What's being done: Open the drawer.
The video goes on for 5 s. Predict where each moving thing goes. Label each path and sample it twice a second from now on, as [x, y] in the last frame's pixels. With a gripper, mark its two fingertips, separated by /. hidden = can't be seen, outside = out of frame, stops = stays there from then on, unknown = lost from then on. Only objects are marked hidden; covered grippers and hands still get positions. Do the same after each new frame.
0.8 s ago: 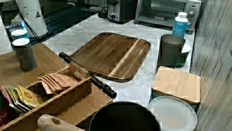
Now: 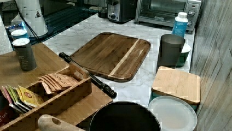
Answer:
wooden drawer with black handle: [82, 80] [82, 80] [82, 80] [82, 80] [82, 80] [82, 80] [82, 80] [82, 80] [82, 80] [82, 80] [87, 77]
black robot gripper: outside outside [98, 32]/[122, 27] [91, 43]/[116, 39] [83, 55]/[109, 51] [82, 63]/[108, 58] [82, 68]/[107, 64] [82, 69]/[105, 69] [81, 71]/[103, 73] [81, 72]/[102, 76] [89, 69]/[110, 72]

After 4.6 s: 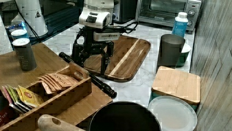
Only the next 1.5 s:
wooden drawer with black handle: [82, 80] [88, 76] [94, 73] [100, 70]
black robot gripper: [81, 72]/[102, 76] [91, 68]/[112, 71] [102, 64]/[121, 67] [112, 60]/[130, 62]

